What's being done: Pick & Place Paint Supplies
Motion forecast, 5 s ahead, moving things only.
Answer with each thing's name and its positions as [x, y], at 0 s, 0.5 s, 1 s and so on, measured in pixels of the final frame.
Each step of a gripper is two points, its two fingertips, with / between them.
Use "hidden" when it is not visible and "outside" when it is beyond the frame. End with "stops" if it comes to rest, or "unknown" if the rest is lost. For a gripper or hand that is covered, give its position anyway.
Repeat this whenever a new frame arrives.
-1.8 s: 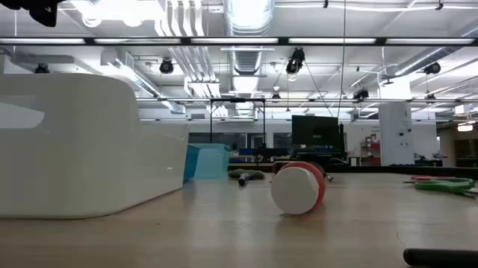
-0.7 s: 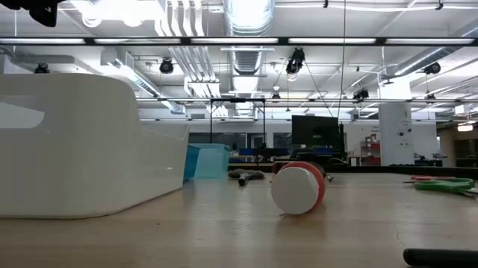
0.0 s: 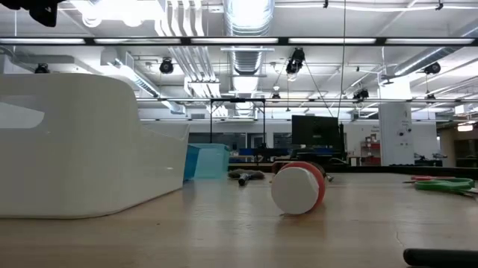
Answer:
robot's left gripper: outside outside outside outside outside outside outside outside [75, 7]/[75, 7] [77, 13]/[77, 12] outside

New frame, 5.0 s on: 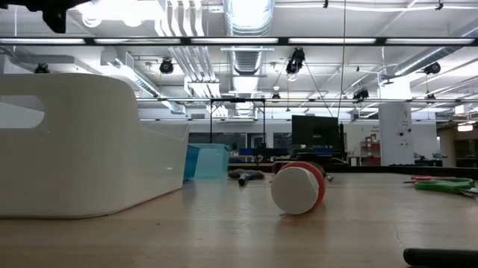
robot's left gripper: outside [103, 36]/[103, 25] [3, 73]/outside outside outside outside outside outside outside outside outside

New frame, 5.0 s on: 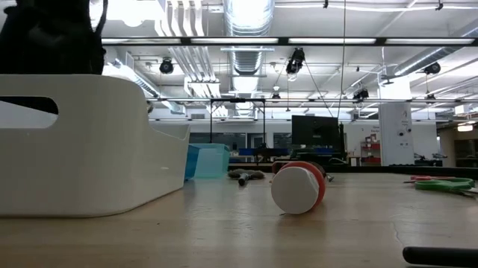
robot's left gripper: outside [15, 117]/[15, 117] [135, 91]/[135, 91] [150, 98]/[150, 98] [69, 112]/[69, 111] [51, 160]/[57, 162] [59, 171]/[64, 172] [63, 171]/[69, 173] [56, 182]/[63, 183] [61, 182]/[61, 182] [93, 147]/[94, 147]

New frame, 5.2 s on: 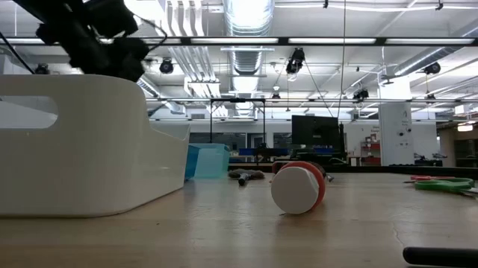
robot's left gripper: [140, 118]/[140, 118] [179, 132]/[180, 132] [193, 118]/[198, 114] outside outside outside outside outside stops
robot's right gripper: outside outside outside outside [425, 58]/[411, 76] [460, 106]/[442, 118] [467, 147]/[450, 151] [455, 150]/[445, 152] [448, 165]/[444, 166] [438, 174]/[441, 174] [417, 175]/[422, 178]

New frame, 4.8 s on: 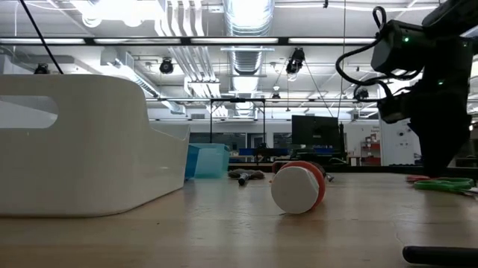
red-handled scissors: [424, 179] [417, 180] [417, 180] [416, 180] [416, 179] [412, 179] [395, 172] [338, 132] [260, 99] [220, 103] [200, 117]
robot's left gripper: outside outside outside outside outside outside outside outside outside [166, 18]/[171, 20] [163, 21]/[168, 23]
robot's right gripper: [429, 177]/[434, 179] [395, 169]/[402, 173] [430, 167]/[432, 169] [431, 184]/[432, 184] [431, 188]/[431, 187] [434, 191]/[434, 191] [408, 178]/[408, 178] [342, 130]/[342, 130] [258, 102]/[258, 102] [216, 100]/[216, 100] [199, 120]/[199, 120]

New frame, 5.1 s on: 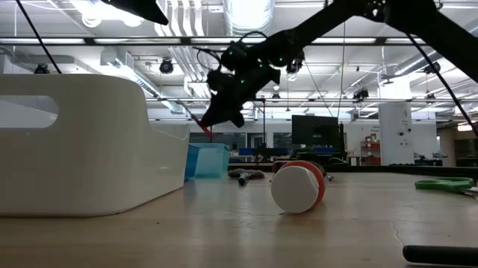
robot's right gripper: [200, 127]/[200, 127] [201, 133]/[201, 133] [201, 133]/[201, 133] [199, 131]/[202, 135] [213, 126]/[215, 133] [278, 115]/[275, 123] [366, 124]/[366, 134] [419, 147]/[426, 153] [448, 166]/[453, 167] [452, 175]/[457, 174] [455, 182]/[458, 179]

